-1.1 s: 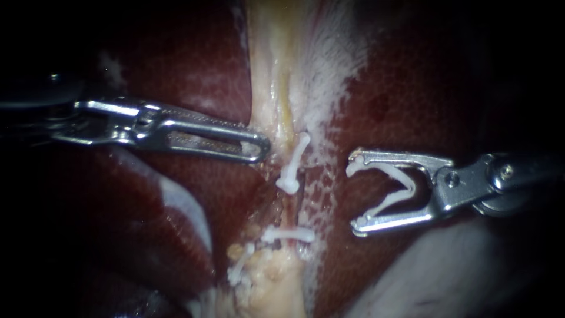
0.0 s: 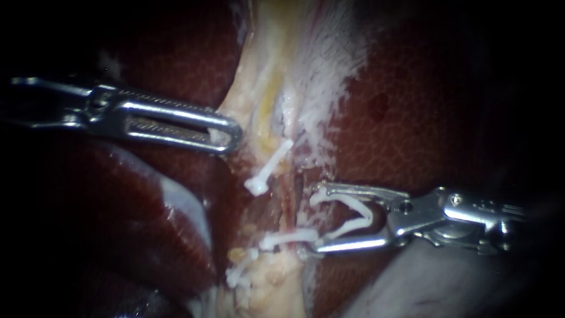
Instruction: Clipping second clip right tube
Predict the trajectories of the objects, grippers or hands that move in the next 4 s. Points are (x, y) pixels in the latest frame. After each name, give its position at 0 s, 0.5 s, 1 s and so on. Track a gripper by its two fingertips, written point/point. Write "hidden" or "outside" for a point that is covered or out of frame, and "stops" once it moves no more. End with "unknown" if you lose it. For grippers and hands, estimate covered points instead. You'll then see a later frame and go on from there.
white V-shaped clip: (344, 215) (332, 222) (314, 238) (311, 240) (309, 236) (306, 231) (303, 230) (295, 234) (290, 237)
closed white clip: (268, 169) (264, 178) stops
closed white clip: (289, 238) (284, 243) (280, 244) (275, 244) (274, 244) (274, 245) (283, 244) stops
left gripper: (241, 139)/(237, 133) (235, 149)/(232, 143) stops
right gripper: (314, 188)/(305, 250) (305, 198)/(300, 253) (288, 215)/(285, 268) (286, 216)/(281, 269) (284, 212)/(279, 265) (282, 207)/(277, 260) (279, 206)/(274, 259) (269, 213)/(264, 265) (265, 217)/(258, 264)

